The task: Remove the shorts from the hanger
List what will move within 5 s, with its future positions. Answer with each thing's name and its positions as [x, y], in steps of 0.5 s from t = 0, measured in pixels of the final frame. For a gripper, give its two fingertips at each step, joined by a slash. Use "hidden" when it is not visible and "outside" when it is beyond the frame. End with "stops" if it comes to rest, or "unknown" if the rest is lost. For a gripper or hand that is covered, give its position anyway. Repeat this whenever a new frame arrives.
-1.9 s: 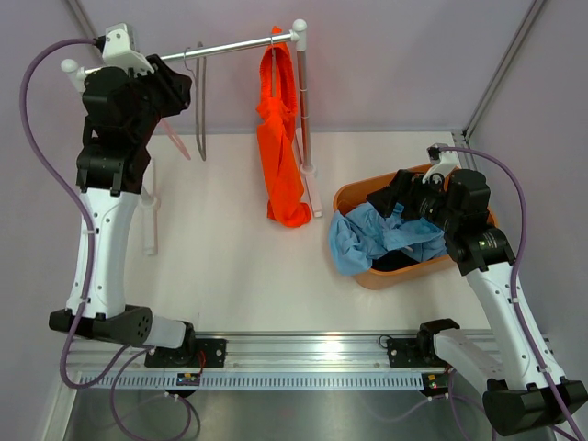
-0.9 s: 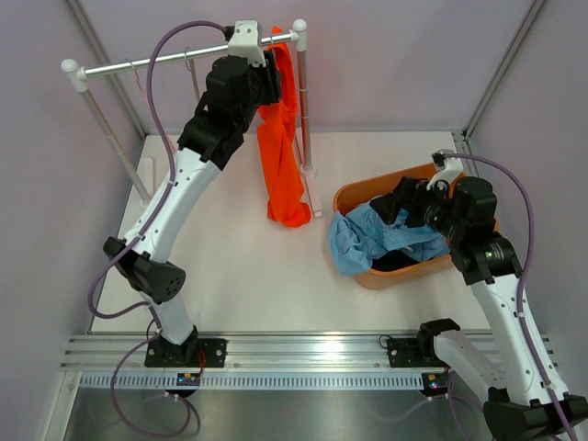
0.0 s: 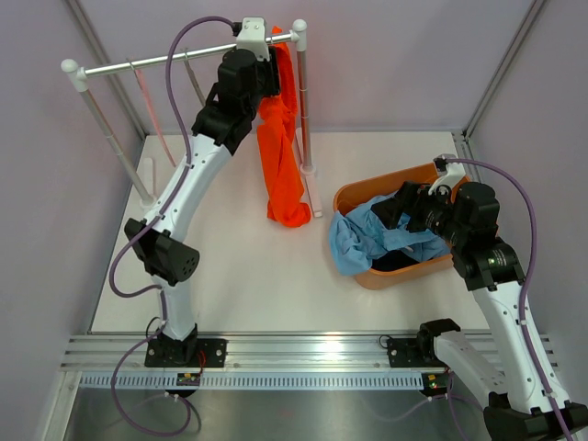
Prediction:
orange shorts: [281, 138] [281, 138] [280, 136] [278, 136] [272, 141] [264, 154] [258, 183] [267, 229] [266, 250] [261, 254] [258, 254]
grey hanger: [275, 80] [276, 80] [276, 80] [274, 81] [266, 91] [258, 107] [252, 144] [275, 193] [270, 217] [262, 220] [256, 219]
robot's left gripper: [261, 69]/[276, 69] [269, 75]/[283, 76] [276, 73]/[277, 73] [275, 73]/[275, 73] [267, 78]/[267, 78] [262, 91]/[262, 91] [256, 134]/[257, 134] [289, 193]/[289, 193] [276, 209]/[277, 209] [272, 216]/[272, 217] [264, 216]/[264, 216]
robot's right gripper: [373, 206]/[399, 205] [372, 208]/[398, 207] [372, 209]/[398, 207] [371, 209]/[397, 208] [371, 209]/[397, 208] [371, 209]/[397, 208] [368, 210]/[393, 209] [320, 212]/[345, 204] [299, 209]/[325, 202] [295, 192]/[311, 189] [295, 190]/[299, 189]

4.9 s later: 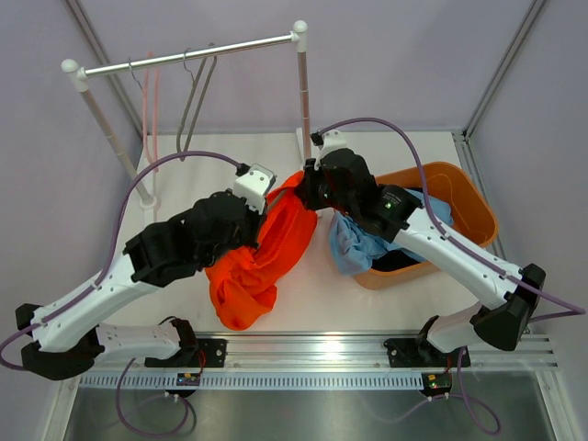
orange shorts: [258, 254] [256, 254] [252, 255] [246, 257] [250, 259] [262, 258] [277, 239] [285, 235] [295, 252] [346, 197] [433, 196]
grey hanger: [256, 220] [254, 219] [251, 222] [248, 214] [254, 182] [260, 138] [238, 109] [253, 99] [255, 90] [240, 107] [243, 126]
grey hanger: [196, 103] [198, 105] [200, 103] [203, 102] [205, 102] stops
robot's left gripper: [265, 216]/[265, 216] [262, 216]/[263, 216] [252, 226]/[252, 226] [239, 225]/[239, 226] [244, 187]/[244, 187] [254, 147]/[255, 147] [240, 117]/[241, 116] [246, 99]/[247, 99] [247, 99]/[247, 100] [231, 117]/[231, 117] [236, 137]/[237, 138]
robot's right gripper: [297, 190]/[298, 190] [299, 187]/[299, 187] [309, 173]/[309, 173] [305, 178]/[305, 178] [285, 212]/[285, 212] [275, 226]/[275, 226] [293, 207]/[293, 207] [324, 178]/[324, 178] [302, 194]/[302, 194] [405, 91]/[405, 91] [567, 90]/[567, 90]

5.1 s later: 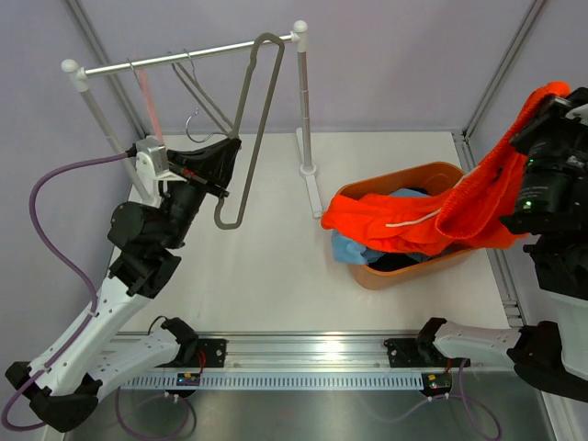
orange shorts: [453, 198] [409, 210] [390, 223] stops
grey hanger: [243, 130] [244, 139] [240, 155] [243, 161] [247, 154] [252, 121] [251, 104] [255, 98] [253, 90] [249, 81] [249, 78]
robot's left gripper: [237, 138]/[237, 138] [238, 144]/[239, 144] [242, 153]/[243, 153] [244, 142]/[244, 142] [250, 140]/[250, 140] [247, 105]/[248, 105] [251, 89]/[252, 89] [255, 86]/[256, 86] [252, 82]/[253, 82] [246, 70]/[246, 70] [247, 72]/[247, 72]
robot's right gripper: [549, 94]/[549, 94] [449, 100]/[449, 100] [431, 201]/[431, 201] [407, 206]/[430, 217] [409, 199]/[436, 210] [410, 196]/[439, 203] [401, 202]/[428, 206] [397, 206]/[424, 209] [396, 205]/[423, 208] stops

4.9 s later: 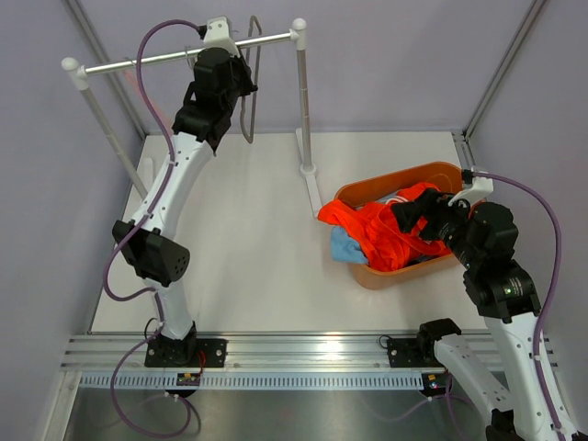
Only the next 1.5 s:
grey hanger: [249, 78] [249, 81] [250, 93] [251, 85]
robot's left gripper: [246, 69]/[246, 69] [246, 77]/[251, 76] [239, 75]/[259, 72] [243, 96]/[277, 101]

